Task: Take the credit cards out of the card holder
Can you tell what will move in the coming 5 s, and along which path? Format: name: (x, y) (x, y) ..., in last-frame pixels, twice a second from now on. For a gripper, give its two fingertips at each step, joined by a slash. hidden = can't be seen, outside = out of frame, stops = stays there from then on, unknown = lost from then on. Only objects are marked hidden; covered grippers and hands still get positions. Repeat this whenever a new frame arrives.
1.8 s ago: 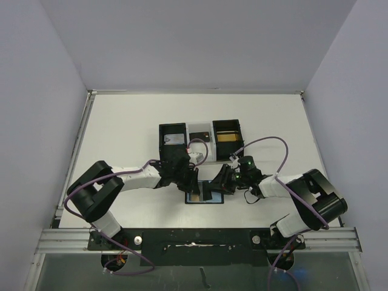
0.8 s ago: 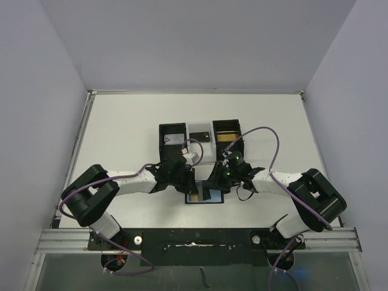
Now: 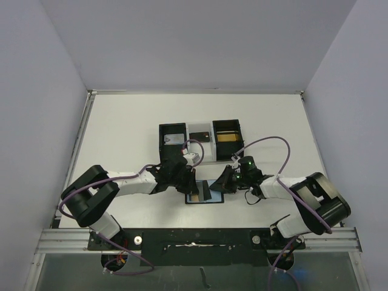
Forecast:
black credit card: (207, 190) (207, 190) (207, 190) (206, 190) (207, 190) (208, 190) (207, 190) (207, 189) (210, 188) (216, 181) (215, 171)
robot's left gripper: (198, 192)/(198, 192) (196, 194)/(196, 194) (197, 195)/(197, 195) (198, 196)/(198, 196) (199, 195)/(199, 195) (200, 195)/(200, 195) (200, 195)/(200, 195) (200, 195)/(200, 195) (200, 195)/(200, 195) (195, 193)/(197, 194) (182, 183)/(187, 183)
robot's right gripper: (210, 188)/(210, 188) (208, 189)/(211, 190) (206, 191)/(211, 192) (206, 191)/(207, 192) (211, 191)/(211, 191) (210, 190)/(211, 191) (208, 190)/(209, 191) (207, 189)/(207, 189) (213, 185)/(213, 185) (218, 181)/(218, 181) (218, 172)/(218, 172)

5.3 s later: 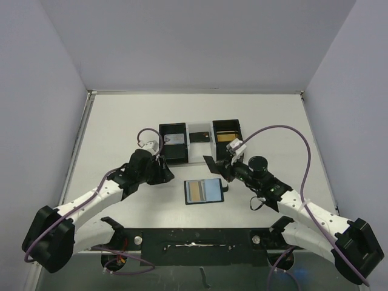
black credit card: (211, 164) (203, 140) hidden hidden hidden hidden hidden (201, 136) stops
robot's left gripper: (166, 177)/(174, 176) (151, 175)/(163, 171) (149, 175)/(161, 171) (149, 176)/(161, 172) (149, 176)/(162, 172) (149, 177)/(162, 173) (150, 178)/(163, 174) (150, 178)/(163, 174) (150, 179)/(162, 174) stops
robot's right gripper: (214, 165)/(214, 165) (207, 140)/(207, 140) (203, 135)/(203, 135) (201, 131)/(201, 131) (201, 132)/(201, 132) (201, 137)/(202, 129) (200, 139)/(201, 130) (207, 116)/(220, 109) (198, 167)/(211, 165) (190, 182)/(202, 180) (189, 186)/(203, 184)

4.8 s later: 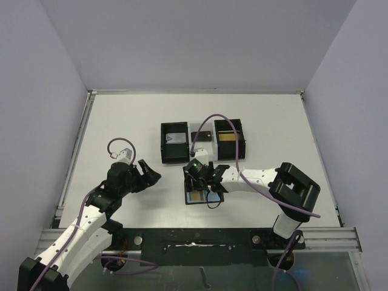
gold credit card: (195, 192) (194, 191) (192, 190) (194, 190) (197, 191) (202, 191) (207, 191) stops
robot's left gripper: (148, 180)/(160, 175) (152, 181)/(163, 177) (174, 193)/(181, 190) (184, 191)/(189, 189) (193, 192)/(195, 191) (197, 189)/(200, 189) (199, 186)/(203, 185) (192, 184)/(198, 183) (200, 187)/(205, 186) (200, 191)/(204, 190) (200, 191)/(203, 190)
robot's right gripper: (189, 186)/(202, 183) (190, 186)/(201, 184) (188, 182)/(197, 183) (188, 182)/(196, 183) (188, 184)/(199, 184) (199, 177)/(213, 178) (213, 176)/(220, 177) (211, 184)/(215, 185) (213, 190)/(215, 190) (213, 190)/(214, 190) (215, 186)/(217, 187)

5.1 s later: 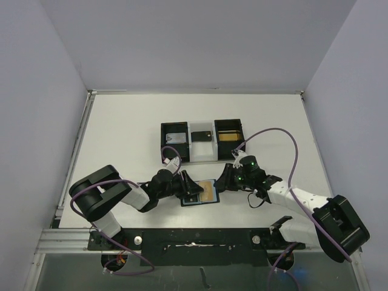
gold credit card: (206, 191) (204, 191) (204, 191) (203, 191) (202, 191) (202, 193) (202, 193) (197, 189) (186, 184) (181, 182) (185, 182)
robot's left gripper: (200, 191)/(203, 190) (199, 191)/(202, 190) (200, 191)/(200, 191) (199, 190)/(199, 190) (197, 190)/(197, 190) (198, 192)/(198, 192) (202, 193)/(202, 193) (197, 190)/(197, 190) (187, 181)/(187, 181) (176, 184)/(176, 184) (180, 184)/(180, 184)
robot's right gripper: (214, 185)/(216, 186) (207, 190)/(209, 190) (207, 190)/(209, 190) (208, 189)/(210, 190) (209, 189)/(212, 189) (204, 193)/(208, 193) (203, 192)/(206, 193) (205, 190)/(210, 191) (204, 179)/(209, 180) (196, 187)/(201, 187) (202, 168)/(217, 167)

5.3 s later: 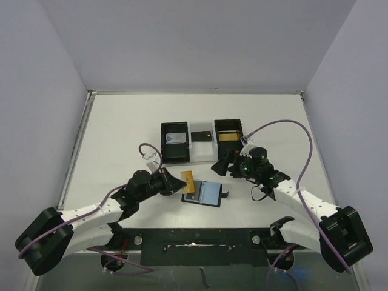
gold credit card: (187, 182) (195, 177) (198, 177) (199, 177) (212, 159) (229, 139) hidden hidden hidden hidden (229, 137)
robot's left gripper: (186, 183)/(186, 183) (193, 179)/(193, 179) (196, 178)/(196, 178) (196, 177)/(196, 177) (179, 172)/(187, 173) (166, 176)/(176, 175) (165, 181)/(177, 180) (165, 184)/(177, 183) stops
robot's right gripper: (212, 167)/(226, 169) (206, 171)/(210, 170) (200, 175)/(201, 174) (199, 176)/(199, 175) (208, 158)/(208, 158) (234, 143)/(234, 143) (231, 137)/(231, 137) (229, 130)/(229, 130) (228, 132)/(228, 132) (228, 138)/(229, 135) (227, 134)/(232, 124)

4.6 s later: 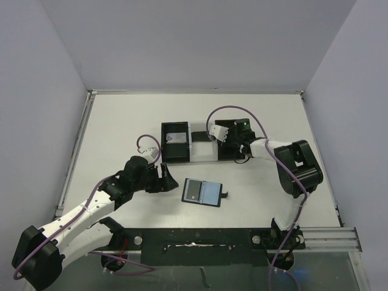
dark gray credit card: (193, 190) (193, 190) (193, 190) (193, 190) (193, 190) (193, 190) (196, 190) (198, 190) (199, 192) (201, 194) (203, 194)
robot's left gripper: (166, 185)/(178, 184) (167, 185)/(178, 184) (166, 180)/(177, 178) (167, 177)/(178, 175) (171, 179)/(178, 177) (183, 186)/(187, 185) (190, 193)/(192, 192) stops
robot's right gripper: (228, 139)/(229, 135) (227, 130)/(233, 119) (237, 125)/(258, 121) (217, 160)/(227, 164) (202, 182)/(206, 184) (199, 188)/(202, 189) (202, 185)/(204, 186) (204, 187)/(204, 187) (205, 188)/(205, 188) (208, 191)/(208, 191) (209, 191)/(209, 191)

